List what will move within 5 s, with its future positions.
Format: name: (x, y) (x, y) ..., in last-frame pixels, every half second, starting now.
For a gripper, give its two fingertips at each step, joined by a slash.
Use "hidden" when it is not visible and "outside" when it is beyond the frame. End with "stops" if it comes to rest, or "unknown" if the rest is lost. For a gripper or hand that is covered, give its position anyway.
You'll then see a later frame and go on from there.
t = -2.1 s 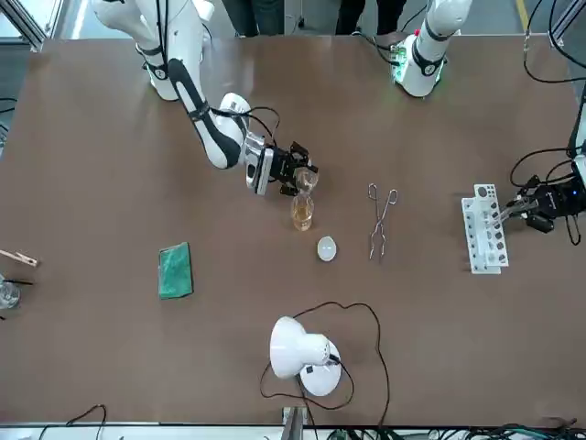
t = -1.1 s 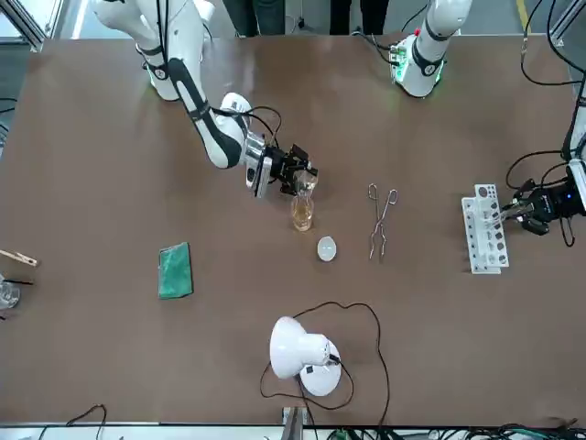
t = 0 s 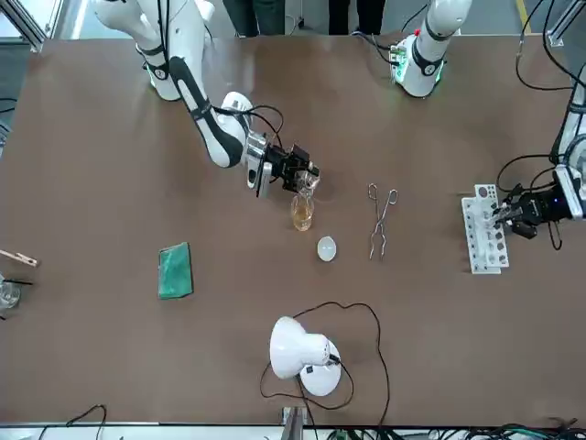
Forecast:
right gripper: (493, 213)/(495, 222) (494, 213)/(496, 223) (492, 213)/(495, 223) (491, 214)/(494, 224) (490, 215)/(493, 225) (488, 217)/(491, 227) (486, 217)/(489, 227) (487, 215)/(491, 230) (488, 210)/(495, 236) (503, 204)/(515, 240) (541, 191)/(559, 229)

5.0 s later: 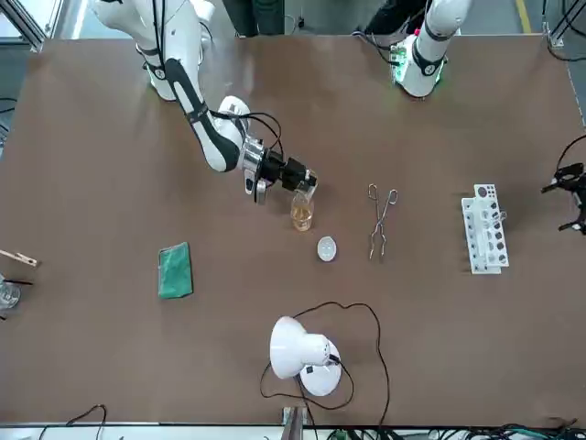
right gripper: (541, 191)/(559, 229) (550, 178)/(565, 221) (547, 170)/(563, 215) (524, 174)/(545, 216) (504, 175)/(534, 212) (497, 175)/(535, 201) (490, 167)/(534, 174) (504, 167)/(549, 172) (502, 165)/(548, 170) stops

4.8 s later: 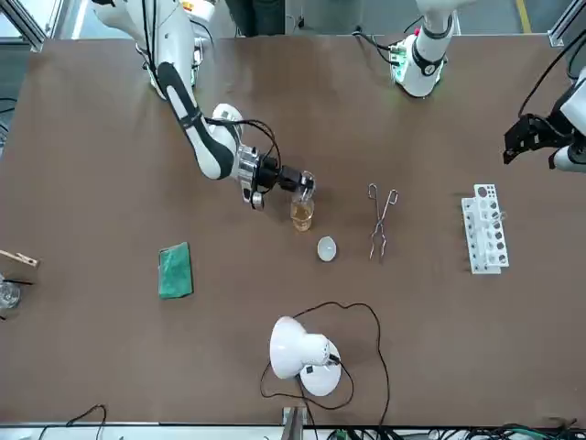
clear glass beaker: (305, 186) (303, 189) (299, 194) (296, 198) (294, 200) (292, 199) (279, 204) (254, 207) (230, 211) (200, 214) (173, 210)
left gripper: (313, 184)/(307, 192) (312, 185)/(305, 196) (309, 189)/(301, 204) (307, 191)/(297, 209) (307, 191)/(295, 212) (306, 189)/(293, 212) (293, 195)/(278, 218) (268, 199)/(255, 222) (243, 202)/(233, 225) (211, 204)/(205, 228) (184, 202)/(177, 224)
right gripper: (504, 163)/(550, 169) (510, 163)/(556, 168) (507, 171)/(552, 176) (510, 176)/(555, 179) stops

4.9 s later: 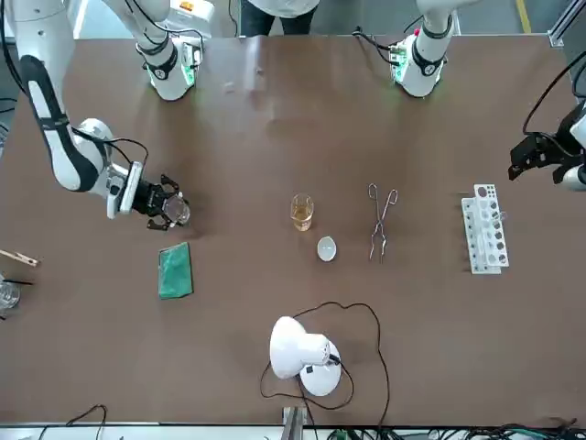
clear glass beaker: (177, 211) (157, 205) (146, 206) (148, 203) (147, 202) (145, 201) (148, 199) stops
left gripper: (188, 203)/(180, 225) (169, 197)/(162, 219) (158, 198)/(153, 220) (159, 195)/(154, 217) (158, 193)/(154, 215) (156, 193)/(153, 214) (159, 191)/(155, 212) (160, 190)/(156, 212) (160, 189)/(157, 212) (160, 186)/(155, 212) (159, 183)/(154, 213)

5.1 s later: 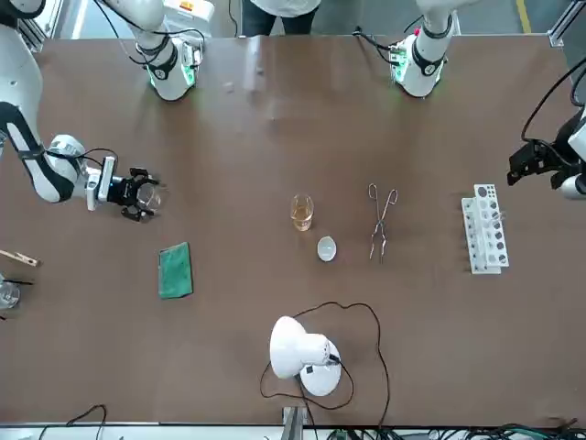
left gripper: (159, 182)/(154, 214) (158, 182)/(153, 213) (156, 181)/(150, 212) (156, 179)/(151, 211) (155, 177)/(151, 209) (150, 175)/(145, 208) (144, 173)/(139, 208) (141, 171)/(137, 210) (144, 171)/(138, 212) (150, 170)/(142, 213) (156, 175)/(144, 215)

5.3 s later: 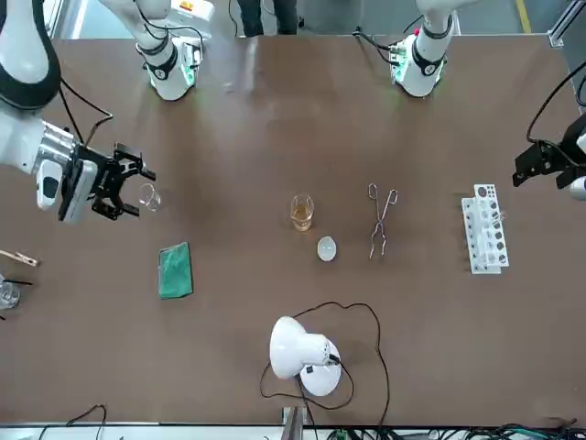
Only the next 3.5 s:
left gripper: (156, 178)/(139, 214) (153, 181)/(130, 205) (137, 173)/(107, 191) (105, 159)/(68, 171) (77, 153)/(36, 162) (72, 167)/(32, 172) (71, 169)/(31, 175) (62, 168)/(21, 173)

